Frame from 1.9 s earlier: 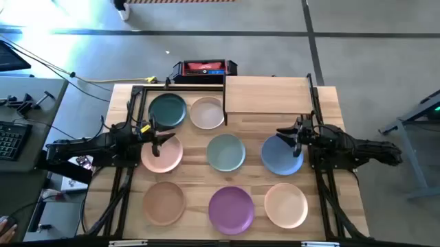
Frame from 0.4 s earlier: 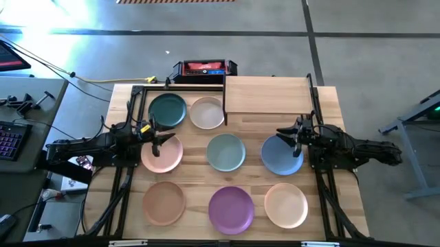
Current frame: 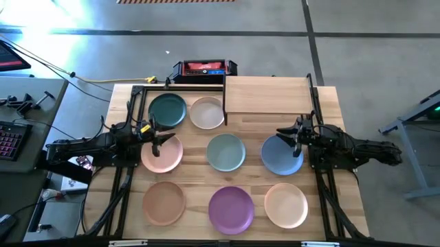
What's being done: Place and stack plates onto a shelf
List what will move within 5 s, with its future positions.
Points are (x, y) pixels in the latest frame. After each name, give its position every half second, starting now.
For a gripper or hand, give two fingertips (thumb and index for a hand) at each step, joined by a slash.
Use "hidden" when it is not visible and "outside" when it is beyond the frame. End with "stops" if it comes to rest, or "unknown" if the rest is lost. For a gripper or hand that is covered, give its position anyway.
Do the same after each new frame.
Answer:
robot's left gripper: (175, 129)/(176, 134) (175, 129)/(176, 134) (175, 129)/(176, 134) (174, 128)/(175, 133) (172, 123)/(173, 128) (173, 124)/(173, 127) (171, 119)/(171, 121) (154, 101)/(153, 104) (157, 91)/(158, 94) (169, 97)/(171, 100) (170, 98)/(171, 101)
robot's right gripper: (276, 134)/(276, 130) (276, 134)/(276, 130) (276, 134)/(276, 130) (276, 134)/(276, 130) (276, 133)/(277, 129) (281, 127)/(280, 124) (283, 125)/(283, 122) (295, 117)/(295, 113) (287, 116)/(288, 113) (276, 135)/(276, 132) (266, 148)/(269, 142)

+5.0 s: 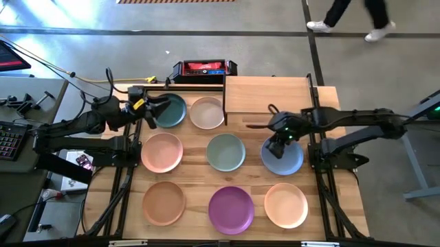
blue plate: (282, 154) (282, 154) (282, 154) (282, 154) (282, 154) (281, 154) (276, 152) (270, 128) (273, 101) (278, 80) (284, 79)
robot's left gripper: (170, 98)/(171, 101) (170, 108)/(172, 111) (170, 109)/(172, 113) (170, 109)/(172, 113) (170, 109)/(172, 113) (169, 111)/(171, 115) (169, 112)/(171, 115) (169, 111)/(171, 115) (169, 111)/(171, 115) (169, 111)/(171, 115) (166, 107)/(169, 110)
robot's right gripper: (266, 148)/(269, 142) (263, 158)/(268, 153) (262, 163)/(268, 158) (261, 165)/(267, 161) (263, 165)/(265, 163) (266, 166)/(266, 166) (263, 161)/(263, 161) (260, 143)/(260, 143) (261, 114)/(261, 114) (274, 95)/(274, 95) (282, 98)/(282, 98)

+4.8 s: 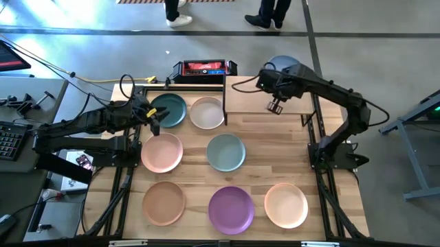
blue plate: (283, 74) (286, 86) (289, 91) stops
robot's left gripper: (167, 108)/(170, 112) (166, 106)/(169, 110) (166, 106)/(169, 109) (166, 106)/(169, 109) (166, 106)/(169, 109) (166, 106)/(169, 109) (166, 106)/(169, 110) (165, 94)/(169, 97) (163, 86)/(167, 90) (166, 99)/(170, 102) (169, 114)/(173, 117)
robot's right gripper: (280, 93)/(280, 93) (280, 105)/(280, 105) (282, 106)/(282, 106) (281, 108)/(281, 108) (280, 110)/(281, 109) (281, 108)/(283, 104) (272, 114)/(274, 111) (251, 112)/(254, 109) (245, 122)/(247, 119) stops

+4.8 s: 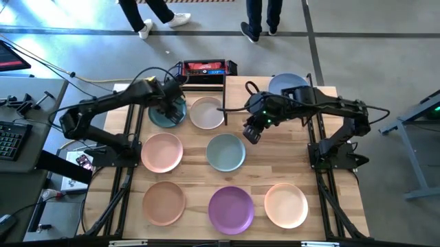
dark teal plate: (167, 110) (167, 110) (167, 110) (165, 111) (162, 113) (165, 111) (168, 109) (174, 113) (186, 125) (198, 137) (202, 138)
robot's left gripper: (168, 110)/(172, 113) (171, 120)/(174, 123) (172, 123)/(176, 126) (172, 125)/(176, 128) (173, 127)/(173, 127) (174, 126)/(174, 126) (169, 125)/(169, 125) (168, 133)/(168, 133) (175, 147)/(175, 147) (181, 151)/(181, 151) (186, 153)/(186, 153)
robot's right gripper: (245, 125)/(247, 121) (245, 125)/(247, 121) (245, 123)/(247, 119) (245, 122)/(247, 118) (245, 122)/(247, 118) (245, 122)/(248, 118) (244, 121)/(247, 117) (243, 125)/(246, 122) (238, 134)/(243, 129) (229, 136)/(234, 132) (222, 134)/(228, 130)

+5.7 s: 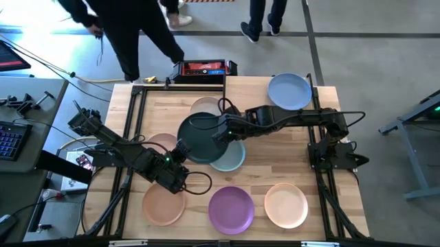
dark teal plate: (203, 138) (208, 140) (215, 143) (230, 123) (245, 99) (253, 91) (263, 91) (274, 91) (287, 87) (292, 84) (291, 85)
hand on the left: (102, 32)/(99, 36) (113, 18)/(109, 21) (122, 6)/(118, 10) (121, 7)/(118, 10) (123, 8)/(120, 11) (122, 3)/(119, 5) outside outside (41, 33)/(42, 38) (21, 5)/(20, 10) outside
hand on the right: (170, 25)/(175, 28) (186, 49)/(192, 55) (197, 67)/(204, 71) (197, 67)/(205, 72) (188, 48)/(193, 53) (207, 38)/(211, 43) (141, 37)/(146, 40) (106, 43)/(112, 46) outside outside outside
robot's left gripper: (188, 153)/(188, 153) (187, 156)/(185, 159) (188, 148)/(186, 153) (183, 127)/(183, 133) (170, 103)/(173, 109) (161, 91)/(165, 97) (156, 85)/(160, 90) (152, 81)/(157, 85) stops
robot's right gripper: (224, 132)/(225, 132) (225, 133)/(225, 133) (233, 131)/(233, 131) (248, 111)/(248, 111) (264, 89)/(264, 89) (271, 81)/(271, 81) (280, 80)/(280, 80) (292, 85)/(292, 85) (310, 90)/(310, 90) (308, 95)/(308, 95) (305, 96)/(305, 96)

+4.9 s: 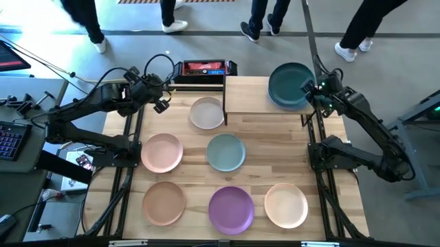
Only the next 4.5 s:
robot's left gripper: (154, 80)/(159, 85) (154, 80)/(159, 85) (154, 80)/(159, 85) (155, 79)/(159, 84) (155, 79)/(159, 84) (155, 79)/(159, 84) (155, 79)/(159, 84) (155, 79)/(159, 84) (164, 93)/(168, 97) (166, 112)/(170, 117)
robot's right gripper: (305, 96)/(305, 96) (305, 97)/(305, 97) (304, 96)/(306, 98) (304, 97)/(306, 99) (305, 103)/(307, 105) (307, 103)/(309, 104) (306, 104)/(308, 106) (305, 98)/(307, 100) (286, 92)/(287, 91) (274, 111)/(275, 110)

